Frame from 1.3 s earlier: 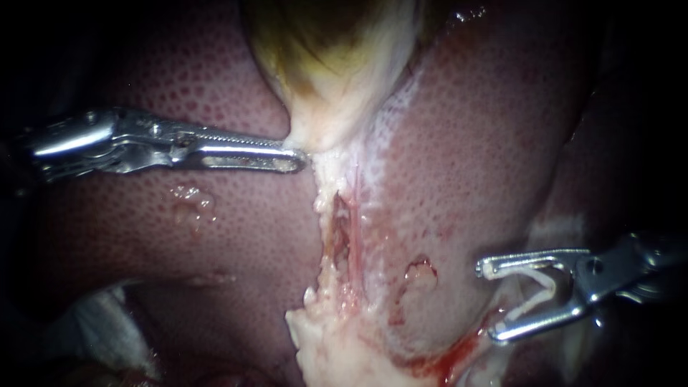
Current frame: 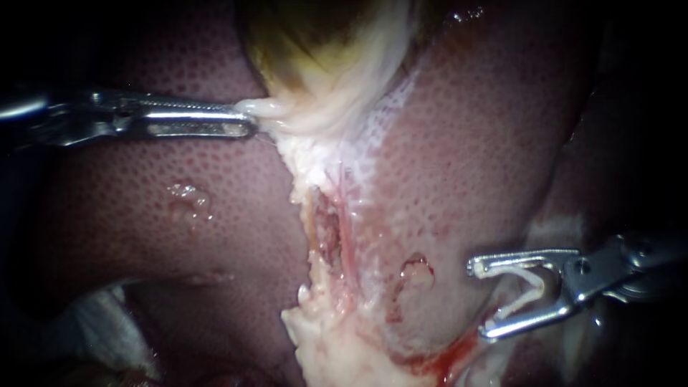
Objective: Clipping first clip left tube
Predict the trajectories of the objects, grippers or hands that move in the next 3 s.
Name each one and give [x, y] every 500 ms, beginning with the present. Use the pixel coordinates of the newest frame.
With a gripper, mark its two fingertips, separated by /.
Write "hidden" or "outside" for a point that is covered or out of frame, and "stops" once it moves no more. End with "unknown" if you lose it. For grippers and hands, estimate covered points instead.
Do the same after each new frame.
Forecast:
white surgical clip: [519, 289] [515, 286] [472, 276] [390, 264] [338, 261] [317, 269] [308, 272]
pale tissue tube: [313, 233] [302, 233] stops
left gripper: [255, 114]/[256, 128] [238, 115]/[240, 128] [231, 117]/[232, 131] [232, 119]/[234, 133] stops
right gripper: [470, 266]/[483, 334] [466, 263]/[478, 331] [427, 255]/[435, 320] [351, 244]/[353, 303] [303, 242]/[302, 296] [281, 252]/[281, 304] [273, 257]/[274, 307]

